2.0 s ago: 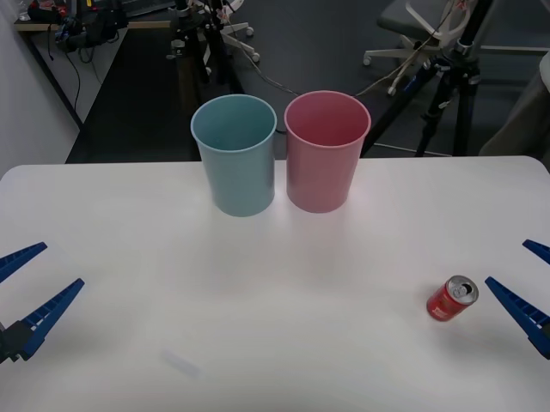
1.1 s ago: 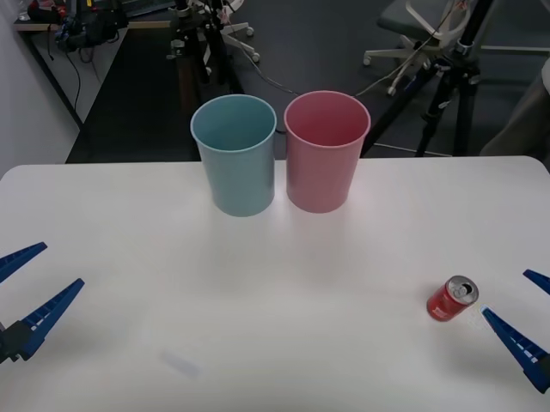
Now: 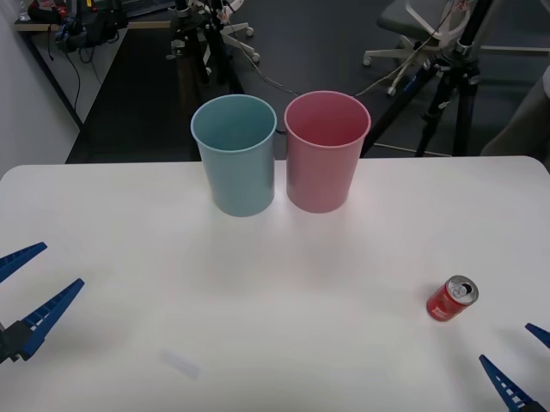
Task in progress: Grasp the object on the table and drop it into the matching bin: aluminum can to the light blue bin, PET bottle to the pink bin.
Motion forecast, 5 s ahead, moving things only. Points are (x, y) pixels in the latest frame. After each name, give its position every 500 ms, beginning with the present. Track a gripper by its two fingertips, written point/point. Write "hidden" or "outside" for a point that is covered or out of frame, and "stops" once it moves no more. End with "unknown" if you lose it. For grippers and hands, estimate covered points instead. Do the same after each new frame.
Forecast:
red aluminum soda can: (452, 298) (452, 298) (452, 298) (452, 298) (452, 298) (453, 297) (455, 294) (458, 280) (453, 258) (429, 220) (374, 168)
robot's right gripper: (488, 360)/(529, 330) (465, 331)/(508, 305) (442, 320)/(484, 296) (428, 303)/(470, 281) (421, 296)/(463, 275) (431, 291)/(453, 280) (441, 286)/(444, 284) (445, 271)/(448, 269) (437, 249)/(440, 247) (412, 211)/(415, 208) (355, 156)/(358, 153)

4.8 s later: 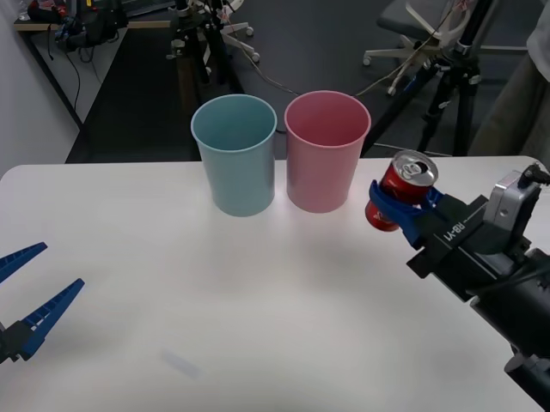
red aluminum soda can: (401, 191) (334, 134) (289, 84) (253, 58) (237, 68) hidden hidden hidden hidden hidden hidden
robot's right gripper: (382, 178)/(385, 176) (315, 122)/(318, 120) (272, 74)/(276, 73) (240, 47)/(244, 45) (224, 60)/(227, 59) (224, 63)/(227, 62) (207, 68)/(244, 56) (200, 70)/(251, 54) (199, 65)/(250, 50) (227, 88)/(277, 65) (317, 151)/(361, 114)

